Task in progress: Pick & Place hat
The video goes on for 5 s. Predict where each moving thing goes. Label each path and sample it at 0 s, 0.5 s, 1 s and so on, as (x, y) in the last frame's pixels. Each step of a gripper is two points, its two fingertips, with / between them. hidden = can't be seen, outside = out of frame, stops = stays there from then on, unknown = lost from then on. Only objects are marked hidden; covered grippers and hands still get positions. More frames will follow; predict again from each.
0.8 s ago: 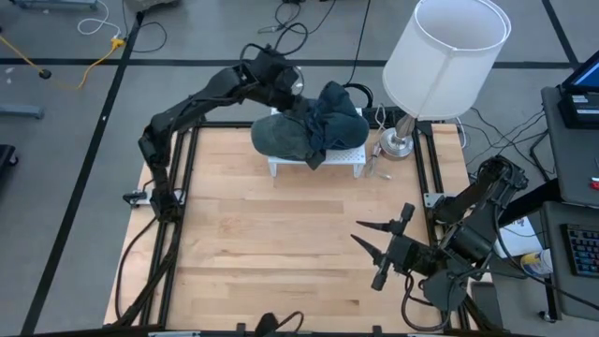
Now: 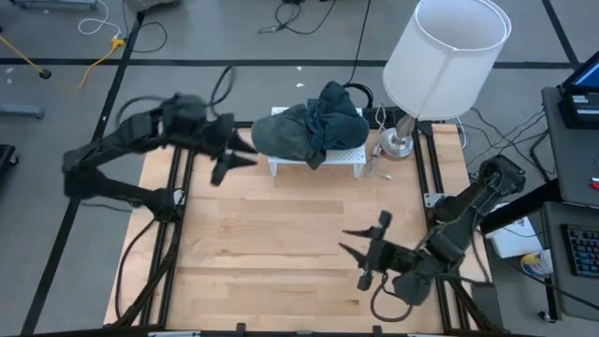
robot's left gripper: (260, 150)/(259, 160) (240, 174)/(238, 183) (226, 188)/(222, 197) (230, 200)/(225, 211) (237, 203)/(234, 212) stops
robot's right gripper: (340, 240)/(344, 230) (331, 258)/(332, 248) (340, 251)/(339, 242) (363, 231)/(362, 223) (366, 225)/(365, 217) (367, 208)/(369, 201) (371, 207)/(372, 200) (375, 200)/(377, 193) stops

